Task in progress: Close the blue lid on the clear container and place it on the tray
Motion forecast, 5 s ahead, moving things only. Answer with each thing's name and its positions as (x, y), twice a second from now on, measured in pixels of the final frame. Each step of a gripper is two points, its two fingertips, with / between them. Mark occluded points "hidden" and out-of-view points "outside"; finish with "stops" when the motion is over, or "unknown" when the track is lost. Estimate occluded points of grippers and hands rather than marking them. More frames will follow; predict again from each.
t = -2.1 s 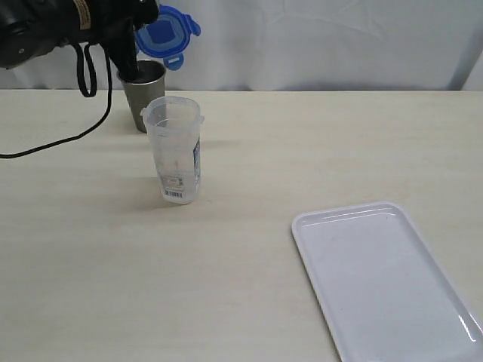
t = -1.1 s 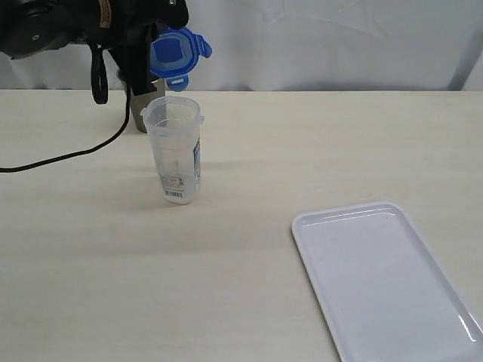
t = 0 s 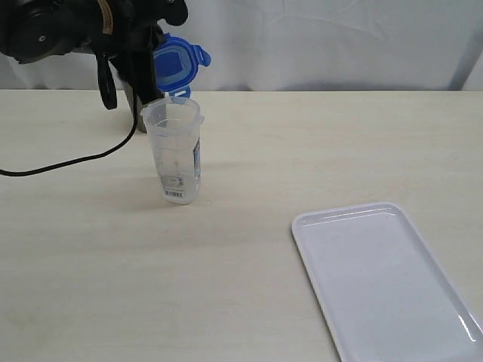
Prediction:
blue lid: (172, 64) (171, 69) (179, 61) (183, 54) (150, 43) (156, 59) (159, 66) hidden hidden hidden hidden
robot's left gripper: (161, 36)/(163, 42) (165, 42)/(167, 48) (166, 31)/(168, 37) (176, 22)/(178, 29) (141, 20)/(143, 27) (141, 37)/(144, 43) (154, 42)/(156, 49) (160, 42)/(162, 49) (152, 66)/(154, 73) (152, 54)/(153, 61) (167, 58)/(169, 65)

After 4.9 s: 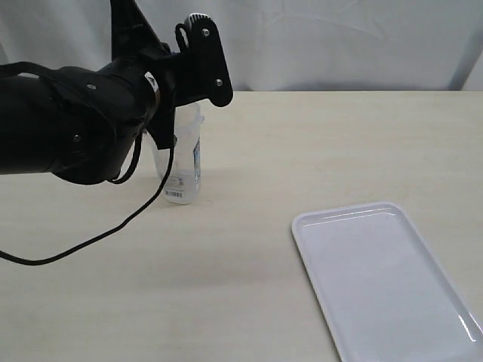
blue lid: hidden (166, 75) (171, 87) (172, 97) (173, 105) (173, 112) (171, 113) (170, 113) stops
robot's left gripper: (164, 58)/(166, 64) (164, 55)/(166, 62) (170, 69)/(172, 76) (174, 85)/(176, 91) (180, 109)/(182, 115) (183, 128)/(184, 134) (182, 131)/(184, 137) (181, 136)/(183, 143) (181, 136)/(183, 143) (179, 130)/(185, 148) (173, 125)/(187, 162)

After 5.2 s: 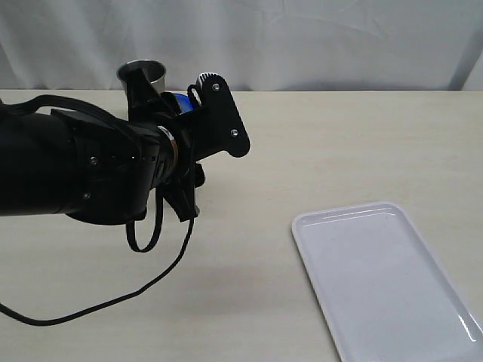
robot's left gripper: (171, 119)/(190, 170) (176, 123)/(197, 176) (138, 116)/(141, 120) (103, 68)/(106, 69) (124, 115)/(126, 116) (137, 164)/(139, 166) (140, 152)/(141, 154) (135, 140)/(137, 141) (130, 129)/(132, 130) (135, 140)/(136, 142) (140, 143)/(142, 144)

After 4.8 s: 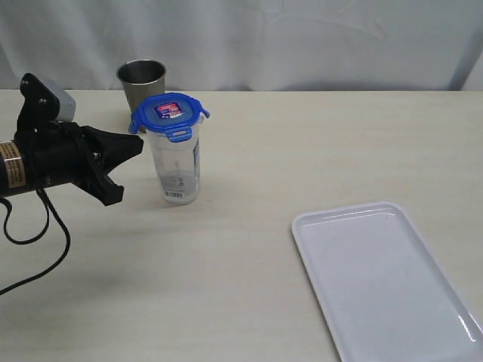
robot's left gripper: (140, 143)/(141, 144) (142, 141)/(143, 143) (142, 141)/(144, 143) (144, 146)/(146, 148) (147, 154)/(149, 156) (146, 151)/(147, 153) (141, 142)/(143, 144) (142, 140)/(143, 142) (141, 141)/(143, 142) (138, 136)/(139, 137) (136, 139)/(137, 141)
robot's right gripper: outside outside (425, 102)/(429, 102) (282, 61)/(284, 60) (218, 96)/(219, 95) (217, 95)/(219, 93) (214, 98)/(216, 96) (213, 110)/(215, 108) (207, 118)/(208, 116) (212, 121)/(213, 119) (213, 109)/(214, 107)

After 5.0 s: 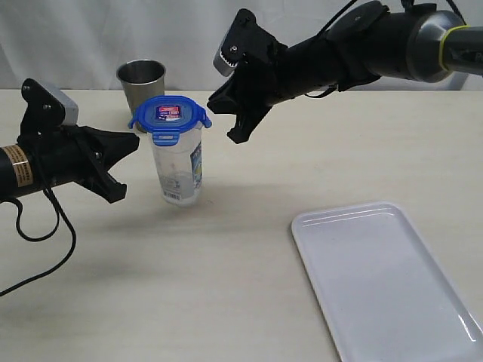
robot's left gripper: (136, 139)/(137, 141) (135, 139)/(137, 141) (134, 136)/(135, 137) (128, 129)/(130, 130) stops
robot's right gripper: (213, 109)/(214, 107) (216, 121)/(216, 119) (213, 125)/(214, 122) (211, 135)/(212, 132) (223, 96)/(224, 94) (212, 113)/(213, 111) (212, 120)/(213, 118) (214, 118)/(215, 115) (215, 116)/(216, 114) (218, 122)/(219, 120) (204, 121)/(205, 119)

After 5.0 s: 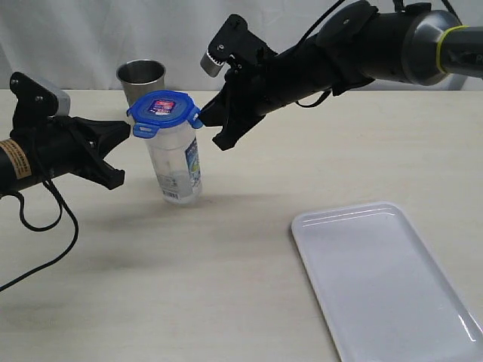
blue lid: (163, 110) (170, 112) (173, 113) stops
robot's left gripper: (126, 127)/(128, 129) (126, 127)/(128, 128) (127, 127)/(129, 128) (128, 128)/(130, 130) (129, 128)/(131, 130) (134, 134)/(136, 135) (134, 120)/(136, 121) (146, 129)/(148, 131) (144, 139)/(146, 141) (125, 131)/(127, 133) (137, 123)/(138, 125)
robot's right gripper: (204, 121)/(205, 119) (211, 123)/(212, 121) (215, 132)/(216, 130) (220, 113)/(221, 111) (216, 132)/(217, 129) (232, 132)/(233, 129) (233, 117)/(235, 114) (233, 118)/(235, 116) (233, 120)/(234, 118) (234, 102)/(236, 100) (224, 112)/(226, 111)

